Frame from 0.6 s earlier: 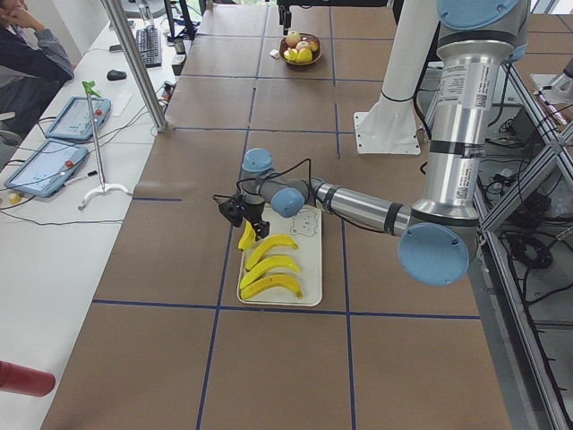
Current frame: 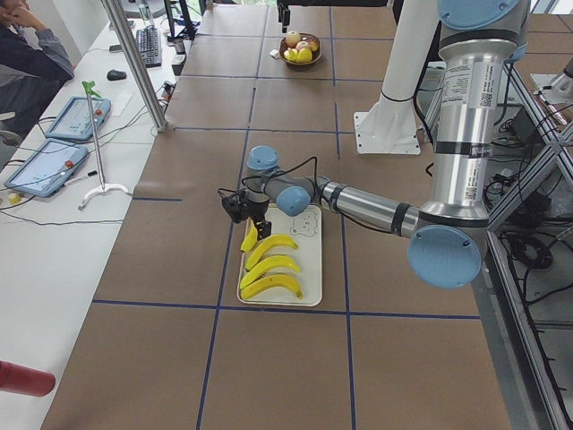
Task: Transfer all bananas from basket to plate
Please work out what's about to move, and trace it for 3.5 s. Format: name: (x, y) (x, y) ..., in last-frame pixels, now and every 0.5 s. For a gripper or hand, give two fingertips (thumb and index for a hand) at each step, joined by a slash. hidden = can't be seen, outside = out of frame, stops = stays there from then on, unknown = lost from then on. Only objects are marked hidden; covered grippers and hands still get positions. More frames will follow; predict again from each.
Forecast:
human hand on the left: (5, 13)/(14, 4) (5, 13)/(14, 4) (5, 13)/(14, 4) (12, 39)/(22, 34) (22, 74)/(32, 73) (28, 101)/(38, 105) (25, 107)/(34, 111) (21, 113)/(30, 118)
human hand on the right: (15, 10)/(2, 13) (15, 10)/(2, 13) (15, 10)/(2, 13) (24, 29)/(17, 32) (35, 53)/(38, 57) (42, 74)/(52, 78) (39, 86)/(50, 88) (36, 97)/(48, 97)
robot's left gripper: (257, 240)/(247, 219) (248, 253)/(247, 228) (237, 282)/(247, 255) (245, 306)/(259, 277) (256, 320)/(269, 290) (262, 320)/(273, 289) (266, 320)/(273, 289) (263, 316)/(270, 285)
robot's right gripper: (283, 28)/(279, 18) (285, 12)/(279, 3) outside outside (293, 1)/outside stops

